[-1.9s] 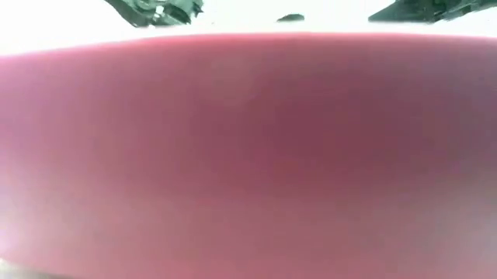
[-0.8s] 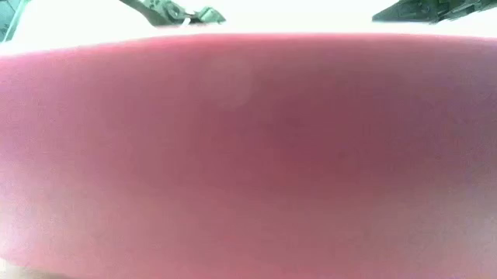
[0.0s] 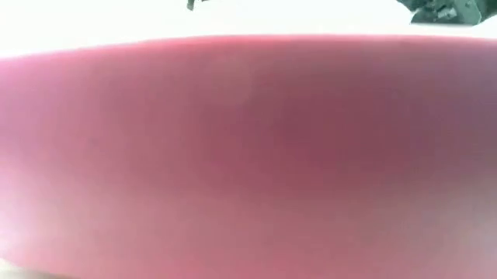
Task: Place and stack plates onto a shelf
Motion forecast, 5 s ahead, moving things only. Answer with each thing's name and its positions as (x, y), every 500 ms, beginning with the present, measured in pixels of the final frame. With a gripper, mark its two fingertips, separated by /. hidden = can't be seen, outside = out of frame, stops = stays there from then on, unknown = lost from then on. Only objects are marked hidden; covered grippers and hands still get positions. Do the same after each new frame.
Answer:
left gripper: outside (215, 7)/(214, 4) (211, 22)/(214, 13) (211, 22)/(214, 12) (209, 19)/(212, 10) (195, 6)/(196, 4) (167, 2)/(166, 0) (164, 8)/(164, 0) stops
right gripper: (396, 47)/(394, 37) (388, 85)/(384, 74) (381, 124)/(374, 112) (381, 128)/(377, 122) (364, 88)/(361, 84) (310, 27)/(308, 23) (291, 67)/(288, 63) (281, 108)/(278, 105) (274, 134)/(271, 130) (272, 142)/(269, 138) (273, 143)/(268, 136)

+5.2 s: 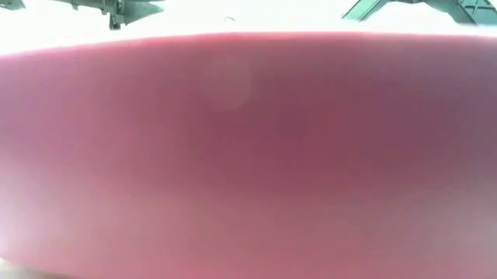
left gripper: (164, 11)/(165, 0) (164, 17)/(165, 7) (150, 30)/(152, 21) (136, 43)/(139, 34) (134, 72)/(139, 63) (145, 109)/(152, 99) (152, 112)/(157, 105) (169, 71)/(172, 67) (189, 40)/(192, 37) (206, 89)/(210, 85) (205, 108)/(209, 105)
right gripper: (273, 143)/(267, 135) (272, 135)/(266, 127) (289, 83)/(285, 78) (306, 31)/(304, 29) (326, 9)/(324, 7) (340, 25)/(339, 19) (341, 30)/(341, 23) stops

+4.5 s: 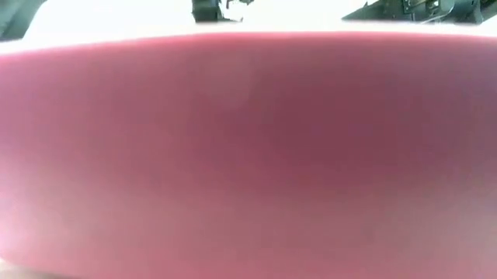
left gripper: (206, 89)/(210, 85) (205, 108)/(209, 105) (203, 128)/(207, 124) (200, 132)/(206, 125) (198, 134)/(206, 126) (208, 87)/(215, 80) (224, 21)/(227, 16) (240, 19)/(243, 8) (235, 33)/(238, 21) (231, 33)/(235, 21) (231, 34)/(234, 22)
right gripper: (336, 28)/(336, 22) (337, 28)/(337, 22) (339, 29)/(339, 22) (339, 29)/(339, 22) (339, 29)/(339, 22) (346, 31)/(346, 25) (368, 46)/(366, 37) (388, 74)/(384, 62) (384, 97)/(378, 85) (377, 116)/(371, 106) (373, 131)/(368, 123)

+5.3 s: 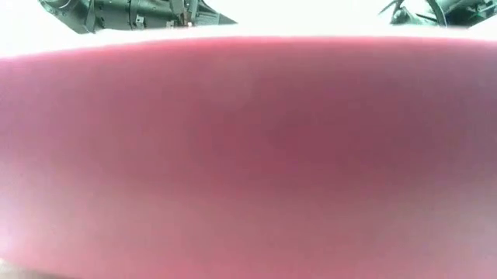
pink plate: (248, 155) (248, 155) (248, 155) (248, 155) (248, 155) (248, 155) (248, 155) (248, 155) (248, 155) (230, 158) (226, 146)
left gripper: (234, 34)/(238, 23) (227, 38)/(232, 29) (206, 15)/(213, 8) (185, 9)/(186, 1) (186, 15)/(189, 6) (186, 19)/(189, 10) (184, 31)/(187, 23) (178, 79)/(187, 66) (183, 131)/(191, 116) (195, 155)/(200, 141) (209, 142)/(212, 132)
right gripper: (373, 136)/(369, 130) (349, 99)/(346, 95) (316, 66)/(313, 61) (303, 92)/(300, 88) (287, 134)/(284, 128) (287, 135)/(282, 127) (286, 27)/(284, 25) (341, 13)/(341, 10) (372, 28)/(373, 23) (374, 34)/(377, 32) (374, 36)/(378, 37)

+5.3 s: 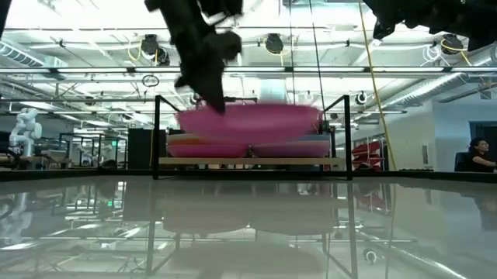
pink plate: (248, 123) (221, 103) (214, 125) (209, 138) stops
left gripper: (220, 115)/(224, 112) (192, 97)/(196, 94) (190, 109)/(195, 107) (186, 85)/(192, 82) (167, 23)/(172, 19) (145, 16)/(147, 11) (145, 50)/(146, 41) (142, 70)/(144, 61) (137, 77)/(138, 70) (130, 81)/(130, 76) (131, 81)/(131, 76)
right gripper: (374, 38)/(378, 39) (371, 40)/(376, 41) (357, 29)/(359, 27) (355, 30)/(354, 25) (370, 35)/(371, 26) (376, 43)/(378, 33) (371, 67)/(372, 57) (371, 73)/(372, 62) (370, 75)/(372, 65) (369, 77)/(372, 67) (370, 77)/(371, 72)

